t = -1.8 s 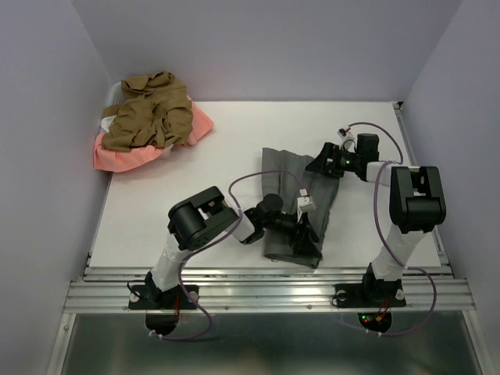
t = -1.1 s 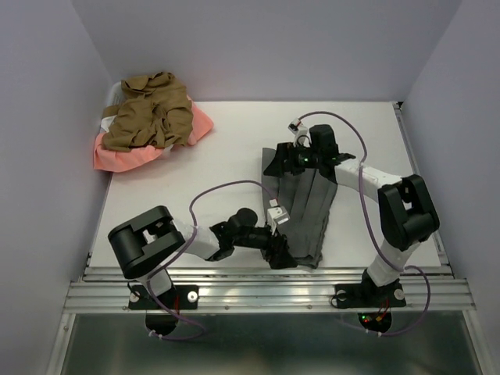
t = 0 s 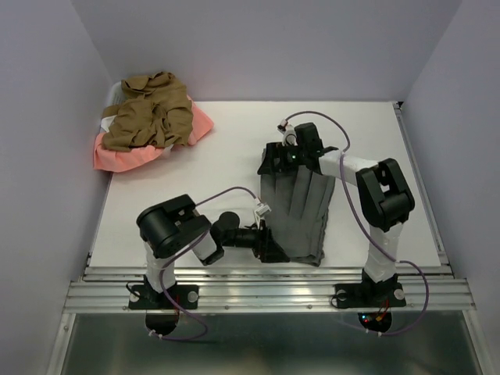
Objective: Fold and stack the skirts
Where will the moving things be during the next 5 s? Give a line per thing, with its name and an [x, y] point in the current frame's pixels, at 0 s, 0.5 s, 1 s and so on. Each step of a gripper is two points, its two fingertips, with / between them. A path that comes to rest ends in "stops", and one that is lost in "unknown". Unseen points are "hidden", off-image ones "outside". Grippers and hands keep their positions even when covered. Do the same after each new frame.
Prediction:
robot's left gripper: [284, 250]/[290, 259] [279, 197]/[296, 212] [240, 175]/[261, 174] [259, 162]/[268, 162] [268, 163]/[268, 163] [279, 157]/[279, 157] [286, 159]/[286, 159] [282, 156]/[293, 157] [246, 157]/[264, 157] [294, 218]/[309, 226] [309, 238]/[320, 248]
robot's right gripper: [257, 172]/[273, 170] [276, 149]/[296, 145] [272, 220]/[290, 212] [269, 238]/[288, 227] [272, 236]/[291, 224] [272, 235]/[292, 223] [270, 236]/[290, 225] [266, 217]/[288, 208] [286, 169]/[311, 168] [256, 156]/[278, 156] [256, 205]/[270, 203]

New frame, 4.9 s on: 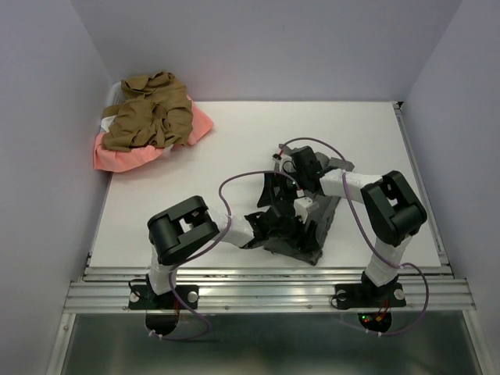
grey pleated skirt: [305, 202] [314, 204] [321, 205] [326, 204] [327, 205] [327, 208] [334, 217] [334, 220] [332, 222] [326, 221] [314, 208]
robot's left gripper: [309, 238]/[320, 248] [315, 237]/[325, 246] [316, 236]/[325, 245] [315, 236]/[325, 244] [305, 208]/[319, 220] [287, 215]/[300, 222] [285, 216]/[294, 219] [284, 217]/[292, 219] [280, 219]/[288, 221] [260, 196]/[283, 198] [228, 229]/[250, 225]
robot's right gripper: [257, 205]/[271, 203] [264, 194]/[277, 191] [279, 171]/[291, 170] [287, 145]/[302, 145] [281, 154]/[297, 155] [281, 170]/[299, 174] [302, 163]/[320, 170] [327, 160]/[343, 169] [347, 147]/[362, 159] [311, 184]/[331, 193] [294, 215]/[313, 224]

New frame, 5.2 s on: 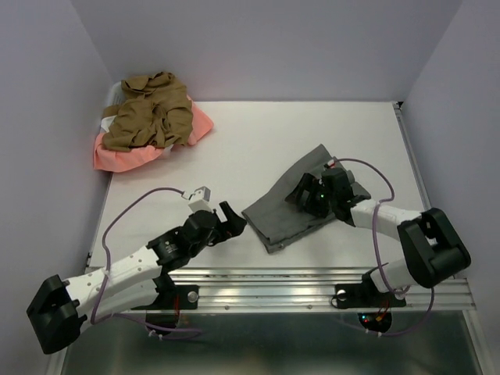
grey pleated skirt: [307, 198] [305, 191] [306, 190] [305, 191] [299, 194] [287, 198] [289, 202] stops
robot's left gripper: [224, 227]/[245, 221] [203, 221]/[223, 208] [192, 230]/[213, 215] [192, 230]/[212, 215] [191, 230]/[212, 215] [199, 232]/[218, 218] [217, 239]/[235, 226] [244, 226]/[265, 219] [247, 230]/[269, 225] [246, 231]/[268, 227] [245, 235]/[267, 231]
robot's right gripper: [287, 198]/[305, 208] [246, 207]/[270, 197] [258, 238]/[277, 219] [262, 244]/[275, 228] [265, 237]/[267, 235] [245, 236]/[254, 227] [252, 227]/[275, 214] [336, 196]/[357, 210] [335, 207]/[350, 218] [341, 197]/[341, 197] [335, 186]/[338, 188]

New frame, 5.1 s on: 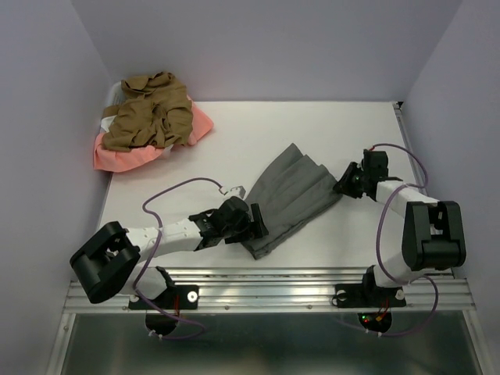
grey pleated skirt: [291, 199] [291, 199] [291, 199] [292, 193] [292, 183] [287, 181] [285, 180] [282, 180] [281, 179] [283, 177] [288, 181]
robot's left gripper: [245, 236]/[267, 232] [240, 234]/[262, 228] [233, 248]/[252, 234] [252, 234]/[252, 234] [239, 204]/[239, 204] [234, 191]/[234, 191] [235, 190]/[235, 190] [235, 186]/[235, 186] [236, 182]/[236, 182] [263, 165]/[263, 165] [289, 159]/[289, 159]
robot's right gripper: [333, 187]/[338, 190] [329, 165]/[349, 174] [303, 175]/[324, 178] [305, 175]/[327, 177] [296, 177]/[317, 178] [278, 166]/[296, 168] [282, 163]/[282, 163] [276, 178]/[276, 178] [273, 181]/[273, 181] [268, 181]/[268, 181] [267, 185]/[267, 185]

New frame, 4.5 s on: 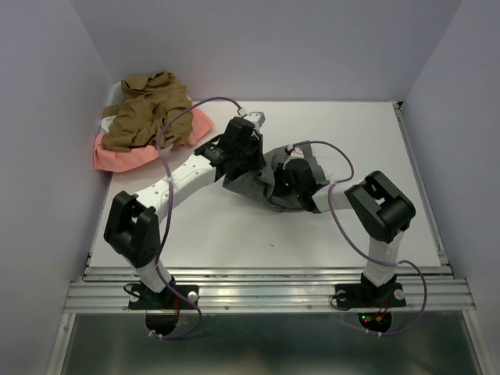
grey pleated skirt: [283, 177] [288, 181] [293, 185] [300, 189] [304, 191] [304, 191] [309, 195] [316, 201] [316, 201] [299, 196] [267, 203]
robot's left gripper: [265, 164]/[265, 164] [290, 160]/[290, 160] [288, 160]/[288, 160] [282, 160]/[282, 160] [280, 161]/[280, 161] [288, 169]/[288, 169] [305, 172]/[305, 172] [305, 175]/[305, 175] [305, 175]/[305, 175] [288, 176]/[288, 176] [267, 178]/[267, 178]
robot's right gripper: [268, 182]/[268, 182] [267, 186]/[267, 186] [272, 184]/[272, 184] [287, 171]/[288, 171] [293, 178]/[293, 178] [286, 201]/[286, 201] [286, 203]/[286, 203] [320, 189]/[322, 190] [342, 206]/[342, 207] [315, 199]/[315, 199] [279, 203]/[279, 203]

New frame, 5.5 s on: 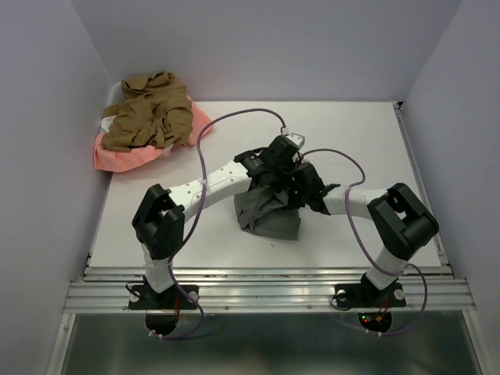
grey pleated skirt: [270, 203] [269, 202] [269, 201] [269, 201] [269, 201] [269, 201] [273, 199] [282, 204] [294, 215] stops
robot's left gripper: [287, 185]/[287, 185] [288, 182]/[295, 184] [261, 143]/[289, 151] [210, 174]/[235, 171] [206, 179]/[230, 175] [209, 189]/[233, 184] [209, 188]/[233, 183] [211, 188]/[234, 183] [215, 192]/[237, 187] [229, 187]/[252, 184] [239, 180]/[262, 179]
robot's right gripper: [279, 202]/[280, 202] [283, 201]/[283, 201] [284, 199]/[284, 199] [287, 196]/[297, 197] [267, 191]/[287, 183] [259, 191]/[275, 179] [268, 190]/[271, 189] [275, 190]/[278, 190] [290, 215]/[314, 217] [285, 188]/[307, 190] [306, 194]/[310, 194]

